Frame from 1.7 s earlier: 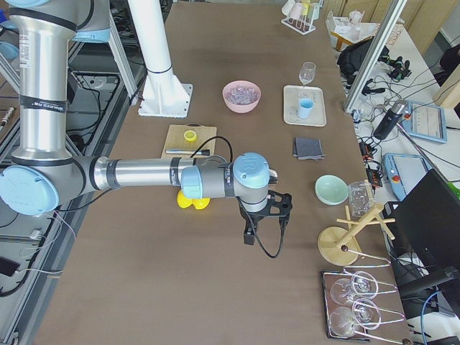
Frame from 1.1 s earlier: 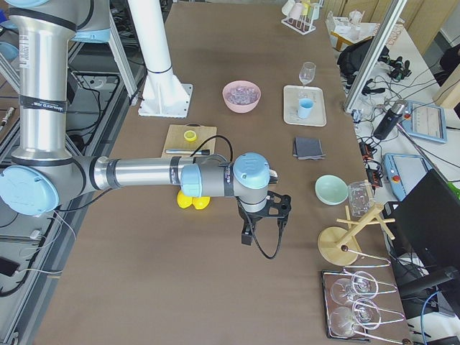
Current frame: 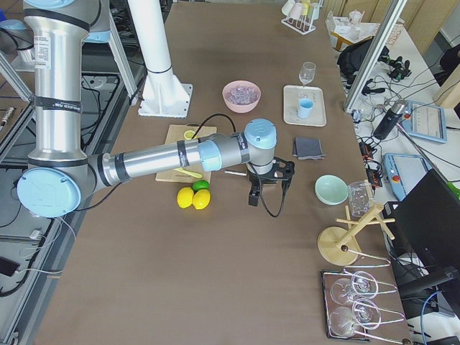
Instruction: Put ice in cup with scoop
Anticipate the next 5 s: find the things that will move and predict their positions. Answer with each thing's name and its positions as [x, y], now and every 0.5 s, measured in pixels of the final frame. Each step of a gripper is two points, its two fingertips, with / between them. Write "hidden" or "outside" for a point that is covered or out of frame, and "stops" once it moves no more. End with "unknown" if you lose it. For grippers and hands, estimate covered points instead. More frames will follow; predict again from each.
metal scoop: [257, 175] [257, 175] [257, 175] [257, 175] [257, 175] [257, 171] [260, 156] [262, 141] [259, 123] [247, 109] [246, 103]
robot's left gripper: outside/[254, 1] [260, 17]/[256, 21] [259, 43]/[250, 45] [253, 53]/[241, 54] [241, 62]/[228, 60] [238, 66]/[224, 64] [246, 70]/[231, 71] [247, 79]/[233, 80] [248, 86]/[234, 87] [250, 89]/[236, 90] [250, 92]/[235, 92]
robot's right gripper: [261, 183]/[255, 204] [255, 160]/[252, 180] [242, 159]/[242, 177] [236, 164]/[236, 181] [235, 166]/[236, 182] [235, 174]/[235, 179] [234, 168]/[235, 172] [238, 151]/[239, 154] [245, 133]/[248, 135] [241, 123]/[246, 123] [245, 119]/[250, 118]

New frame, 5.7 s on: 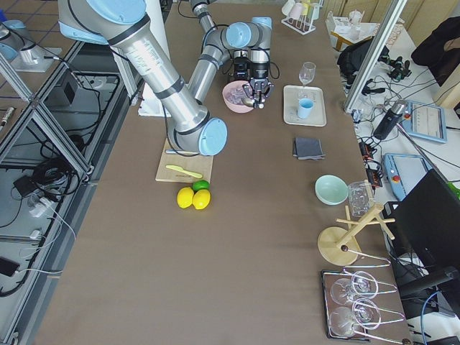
robot's right gripper: [254, 109]/[258, 109] [250, 105]/[254, 106] [244, 103]/[249, 104] [246, 101]/[250, 102] [242, 102]/[246, 103] [241, 102]/[245, 103] [240, 103]/[244, 104] stops

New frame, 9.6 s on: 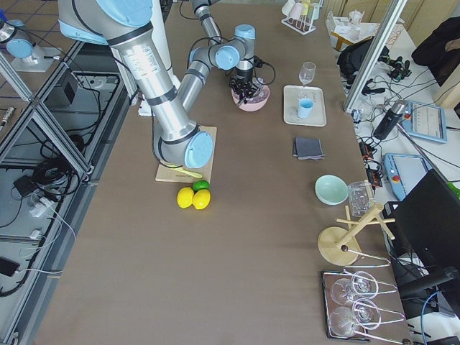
metal scoop: [252, 90] [263, 86] [273, 87] [282, 89] [287, 92] [290, 98] [290, 99] [289, 97] [290, 96] [293, 98] [289, 111]
robot's left gripper: [249, 98]/[234, 97] [251, 90]/[236, 89] [251, 75]/[237, 75] [253, 64]/[240, 66] [262, 56]/[251, 61] [266, 47]/[256, 53] [263, 27]/[257, 33] [257, 10]/[253, 15] [254, 1]/[253, 6] stops
robot's right gripper: [241, 102]/[244, 103] [253, 94]/[256, 96] [264, 89]/[267, 91] [268, 97]/[272, 99] [271, 103]/[273, 106] [271, 102]/[273, 105] [273, 100]/[276, 102] [274, 96]/[277, 99] [275, 95]/[277, 97] [277, 95]/[280, 98] [277, 108]/[280, 110]

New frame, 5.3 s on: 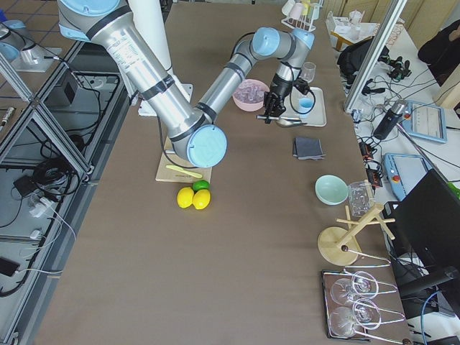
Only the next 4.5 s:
metal scoop: [285, 121] [277, 137] [273, 151] [268, 163] [262, 165] [256, 167] [253, 168] [253, 168] hidden hidden
robot's right gripper: [265, 120]/[267, 123] [248, 142]/[249, 145] [248, 154]/[247, 157] [246, 160]/[245, 163] [238, 160]/[237, 163] [234, 161]/[233, 164] [236, 155]/[233, 166] [257, 151]/[253, 168] [269, 183]/[271, 206] [248, 216]/[249, 242]

